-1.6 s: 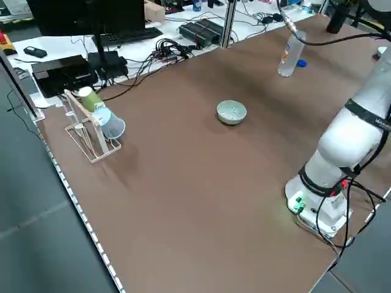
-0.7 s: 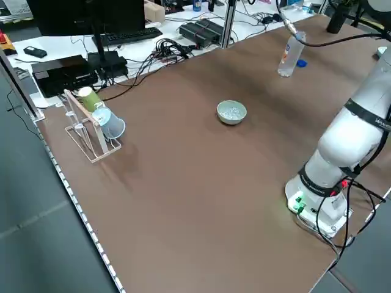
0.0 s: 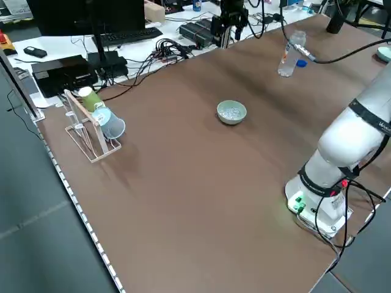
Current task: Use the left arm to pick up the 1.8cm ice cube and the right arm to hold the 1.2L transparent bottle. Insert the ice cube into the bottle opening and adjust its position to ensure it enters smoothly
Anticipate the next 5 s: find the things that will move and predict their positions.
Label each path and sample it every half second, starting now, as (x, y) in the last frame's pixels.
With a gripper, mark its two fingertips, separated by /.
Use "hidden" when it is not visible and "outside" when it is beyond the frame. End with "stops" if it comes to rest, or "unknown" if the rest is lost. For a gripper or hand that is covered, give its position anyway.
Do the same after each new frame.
left black gripper: (219, 46)/(238, 40) (219, 64)/(237, 58) (219, 82)/(236, 75) (219, 100)/(235, 93) (221, 106)/(237, 99) (223, 111)/(238, 105) (223, 114)/(238, 108) (223, 116)/(237, 110) stops
right black gripper: outside outside outside (297, 45)/(309, 52) (294, 49)/(305, 56) (292, 52)/(303, 59) stops

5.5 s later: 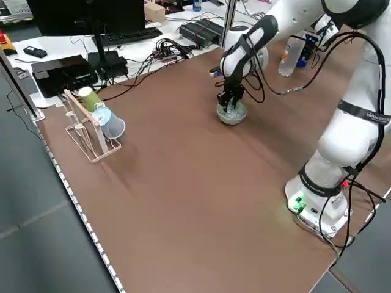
small clear ice cube: (230, 108) (229, 99) (238, 83) (252, 61) (267, 42) (282, 36) (296, 30) (302, 27) stops
left black gripper: (225, 112)/(235, 107) (225, 103)/(234, 98) (233, 86)/(242, 81) (248, 64)/(256, 59) (263, 44)/(271, 40) (278, 38)/(286, 34) (294, 31)/(301, 28) (300, 28)/(307, 25) stops

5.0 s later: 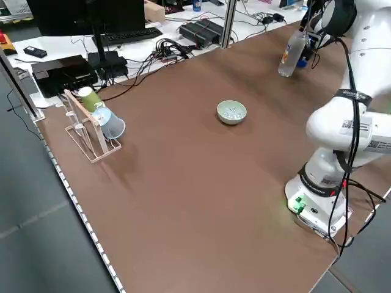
left black gripper: (301, 31)/(307, 27) (300, 32)/(307, 28) (299, 32)/(307, 29) (287, 26)/(297, 22) (274, 20)/(286, 15) (261, 13)/(276, 8) (251, 16)/(267, 11) (240, 19)/(258, 15) (230, 22)/(250, 18) (222, 19)/(242, 14) (215, 16)/(235, 11)
right black gripper: (290, 54)/(302, 61) (290, 54)/(302, 61) (290, 54)/(302, 61) (292, 51)/(304, 58) (294, 48)/(306, 55) (296, 45)/(308, 53) outside outside outside outside outside

